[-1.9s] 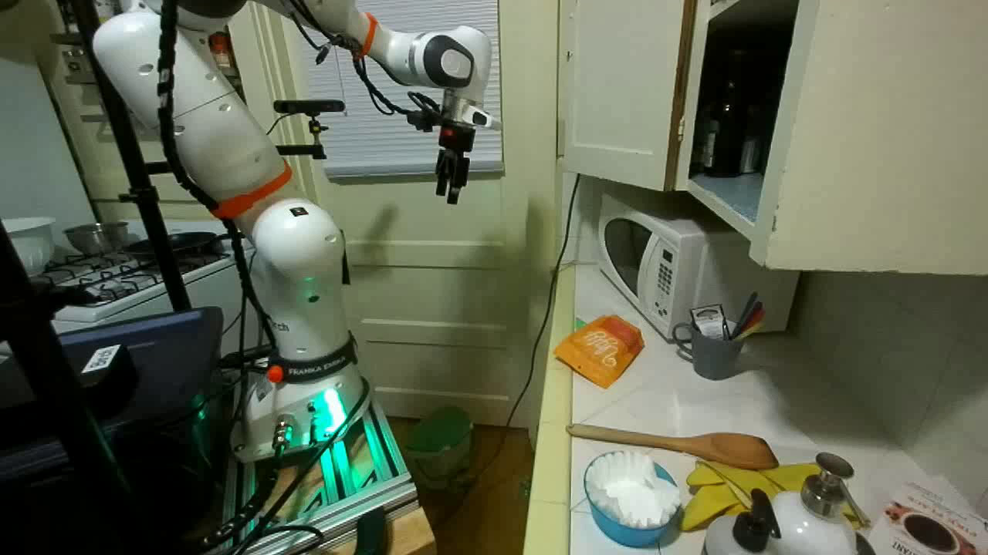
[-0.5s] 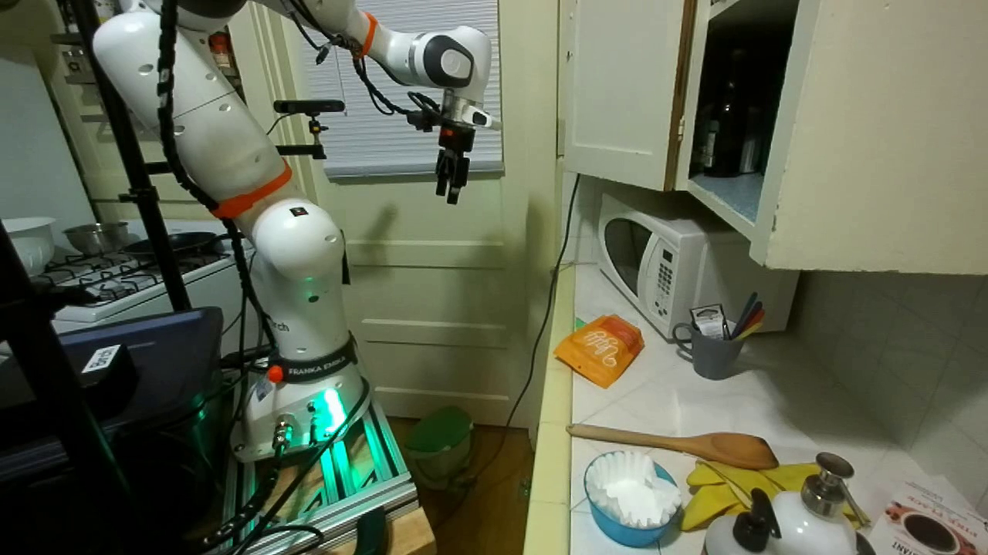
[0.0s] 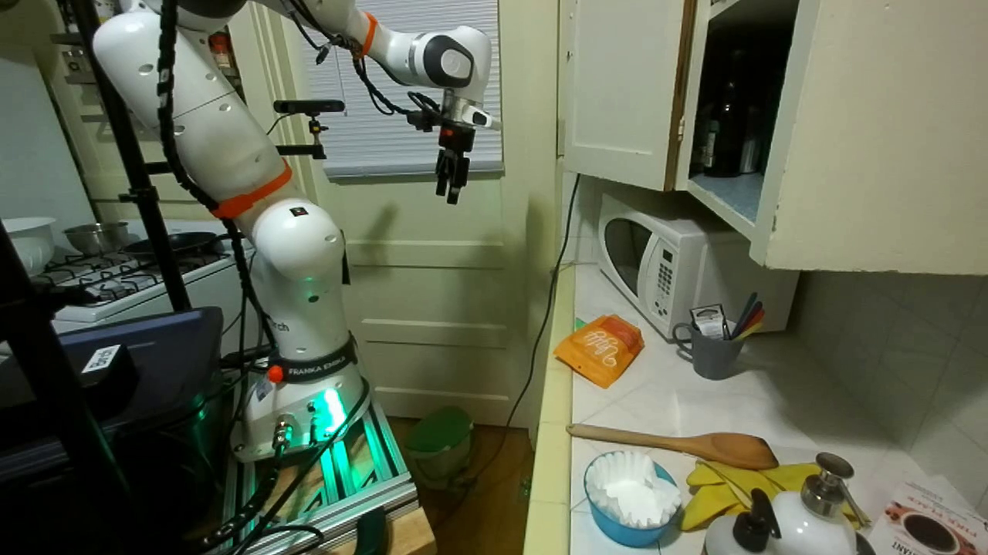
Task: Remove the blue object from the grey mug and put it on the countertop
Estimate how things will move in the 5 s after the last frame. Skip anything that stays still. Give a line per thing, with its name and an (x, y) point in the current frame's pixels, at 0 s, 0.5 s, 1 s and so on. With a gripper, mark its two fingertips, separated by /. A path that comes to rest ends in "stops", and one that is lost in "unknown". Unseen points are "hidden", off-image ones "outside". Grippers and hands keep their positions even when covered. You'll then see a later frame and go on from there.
gripper: (453, 205)/(441, 197) (453, 205)/(441, 197) (453, 205)/(441, 197) (453, 205)/(441, 197) (459, 205)/(451, 198) (477, 222)/(481, 213) (500, 257)/(516, 243) (514, 257)/(531, 241) (589, 269)/(600, 248) (613, 279)/(624, 261) (632, 279)/(645, 260)

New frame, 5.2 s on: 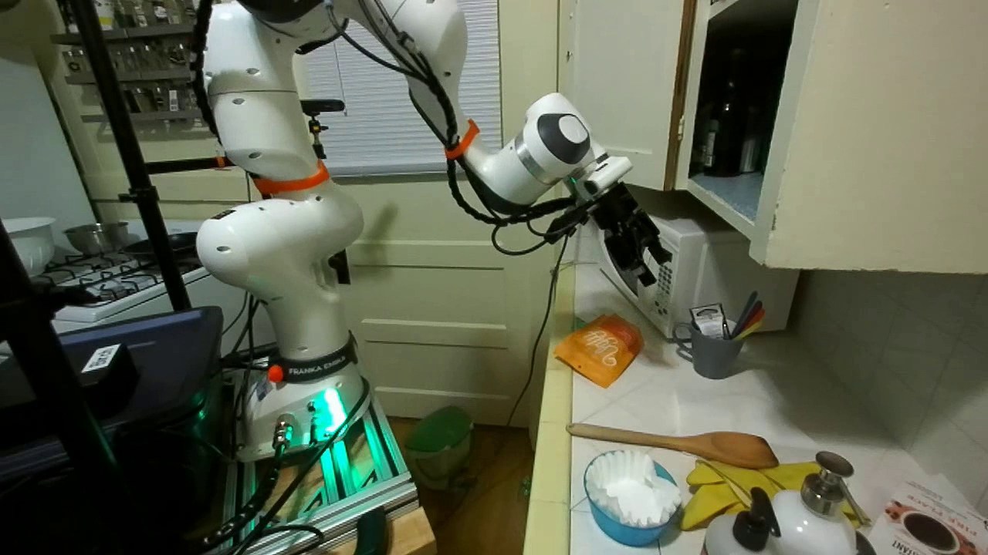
blue packaged item with white label: (715, 325) (715, 325) (715, 325) (714, 322) (714, 319) (708, 312) (675, 303) (612, 351) (601, 386) (626, 395) (615, 405)
gripper: (653, 284)/(664, 264) (683, 318)/(689, 298) (697, 328)/(702, 307) (707, 324)/(711, 306) (713, 316)/(714, 310) (710, 297)/(711, 295) (672, 288)/(673, 287) (604, 337)/(607, 336) (592, 366)/(596, 365) (616, 375)/(620, 373) (617, 375)/(639, 364)

